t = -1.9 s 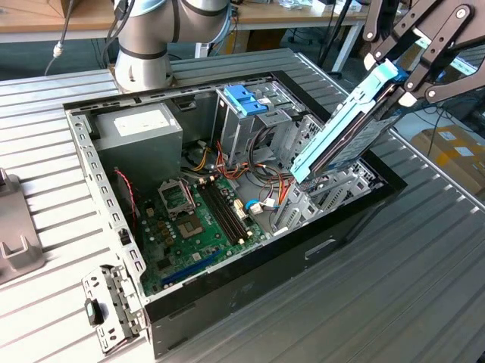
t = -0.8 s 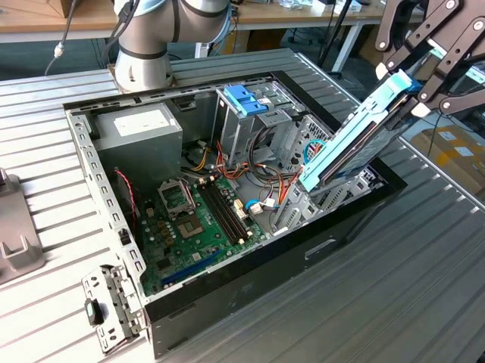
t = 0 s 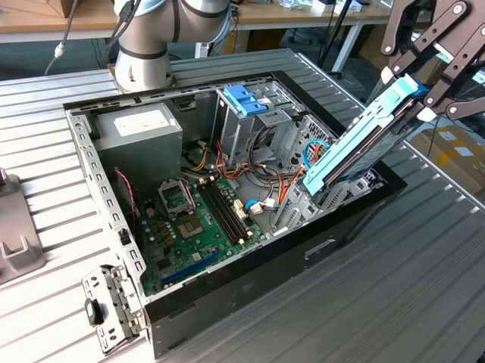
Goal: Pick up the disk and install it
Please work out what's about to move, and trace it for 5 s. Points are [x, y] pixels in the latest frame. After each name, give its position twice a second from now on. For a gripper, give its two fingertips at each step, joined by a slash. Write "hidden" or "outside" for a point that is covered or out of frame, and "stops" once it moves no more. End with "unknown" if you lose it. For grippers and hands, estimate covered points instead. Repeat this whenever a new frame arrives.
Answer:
hard disk in blue caddy: [370, 138] [374, 142] [378, 145] [382, 146] [386, 147] [390, 147] [394, 143] [398, 138] [400, 135] [401, 131] [402, 129]
gripper: [376, 105]/[394, 126] [381, 109]/[399, 129] [385, 111]/[403, 132] [389, 114]/[408, 135] [392, 114]/[410, 135] [396, 113]/[414, 133] [400, 110]/[418, 131] [405, 106]/[422, 125] [406, 102]/[424, 121] [407, 99]/[425, 117] [409, 96]/[426, 114]

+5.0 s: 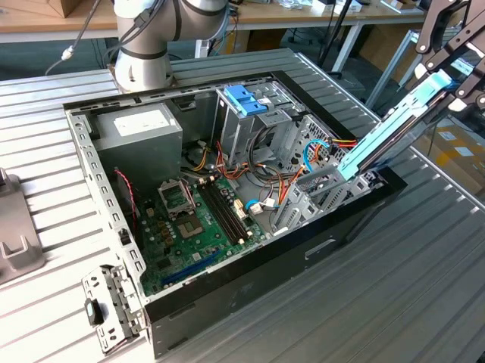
hard disk in blue caddy: [402, 129] [404, 125] [406, 121] [409, 118] [412, 116] [415, 115] [417, 113] stops
gripper: [409, 96]/[426, 114] [410, 93]/[427, 111] [412, 90]/[428, 107] [416, 87]/[432, 104] [419, 86]/[435, 102] [423, 84]/[439, 100] stops

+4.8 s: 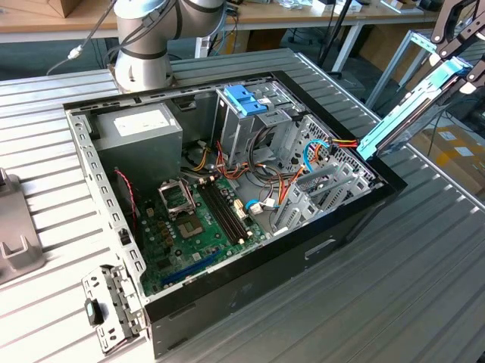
hard disk in blue caddy: [417, 111] [415, 110] [412, 109] [409, 110] [408, 111] [406, 112] [405, 113] [404, 114] stops
gripper: [423, 82]/[439, 97] [421, 81]/[437, 96] [418, 80]/[434, 95] [416, 81]/[431, 96] [414, 83]/[429, 98] [412, 84]/[427, 99] [411, 85]/[426, 100] [410, 86]/[425, 101] stops

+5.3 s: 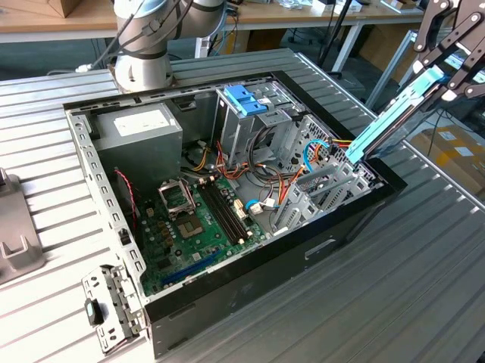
hard disk in blue caddy: [402, 117] [401, 118] [401, 119] [400, 120] [399, 121] [397, 122] [396, 123] [395, 124] [391, 126] [385, 128] [380, 130]
gripper: [408, 89]/[423, 104] [407, 90]/[422, 105] [407, 90]/[422, 106] [406, 91]/[421, 106] [406, 92]/[420, 107] [405, 92]/[420, 108] [405, 93]/[419, 108] [401, 95]/[416, 110] [392, 99]/[407, 115] [390, 100]/[404, 116] [388, 101]/[402, 117]

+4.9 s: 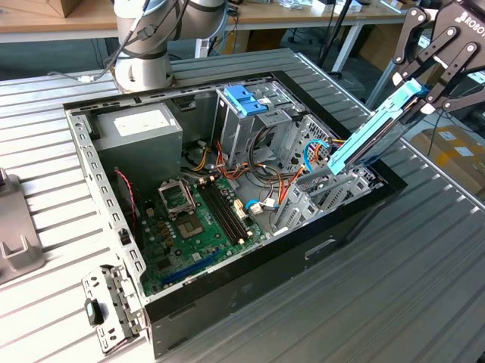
hard disk in blue caddy: [380, 130] [379, 131] [377, 131] [375, 132] [374, 133] [373, 133] [370, 134] [369, 136] [367, 137] [365, 138] [363, 139]
gripper: [388, 101]/[403, 117] [387, 102]/[401, 118] [385, 102]/[400, 118] [384, 103]/[398, 119] [382, 104]/[397, 120] [381, 105]/[395, 121] [379, 105]/[393, 122] [377, 107]/[391, 123] [375, 108]/[389, 124] stops

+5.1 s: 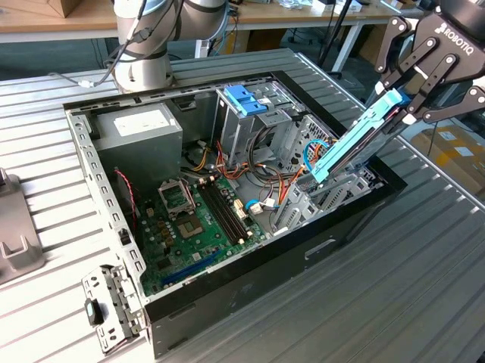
hard disk in blue caddy: [363, 139] [361, 140] [360, 141] [358, 141] [357, 143] [356, 144] [355, 144] [353, 144] [352, 144] stops
gripper: [371, 110]/[386, 126] [370, 111]/[384, 127] [369, 112]/[383, 128] [368, 112]/[382, 129] [367, 113]/[381, 130] [365, 115]/[379, 132] [364, 115]/[378, 131] [363, 115]/[376, 131] [361, 117]/[374, 133] stops

